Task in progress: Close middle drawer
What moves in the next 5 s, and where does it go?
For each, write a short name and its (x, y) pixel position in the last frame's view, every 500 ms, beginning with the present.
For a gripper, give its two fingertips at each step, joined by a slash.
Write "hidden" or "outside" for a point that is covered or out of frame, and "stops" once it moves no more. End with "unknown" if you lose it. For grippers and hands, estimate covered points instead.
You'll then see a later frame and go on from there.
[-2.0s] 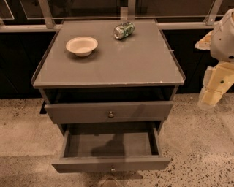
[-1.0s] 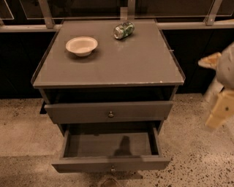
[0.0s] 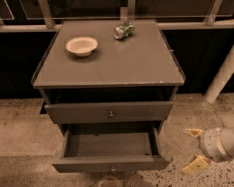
gray wooden drawer with metal knob: (111, 146) (111, 146) (111, 146) (111, 146) (111, 146) (111, 146) (111, 146) (111, 146) (111, 146) (111, 143) (111, 137)
robot gripper with yellow fingers: (184, 130)/(181, 172) (180, 140)/(179, 162) (179, 148)/(179, 152) (176, 151)/(176, 154) (169, 156)/(170, 159) (163, 161)/(164, 164) (161, 164)/(162, 166) (158, 165)/(159, 168) (152, 170)/(154, 172) (149, 165)/(150, 168) (145, 156)/(146, 159)

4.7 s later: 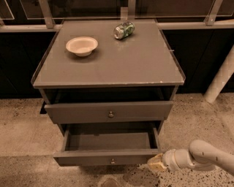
gray wooden drawer with metal knob: (111, 141) (111, 135) (111, 133) (111, 133) (111, 131) (111, 127) (111, 124) stops
robot gripper with yellow fingers: (147, 161)/(148, 164) (144, 153)/(145, 156) (143, 150)/(144, 153) (143, 149)/(144, 152) (143, 146)/(144, 148) (143, 141)/(143, 144) (143, 137)/(143, 140) (141, 135)/(141, 138) (143, 137)/(144, 140) (149, 142)/(150, 145) (152, 146)/(153, 148)

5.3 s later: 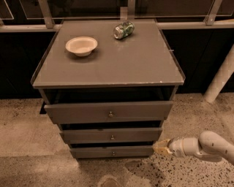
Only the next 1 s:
robot gripper with yellow fingers: (152, 146)/(153, 149) (155, 143)/(153, 151) (163, 137)/(151, 160)

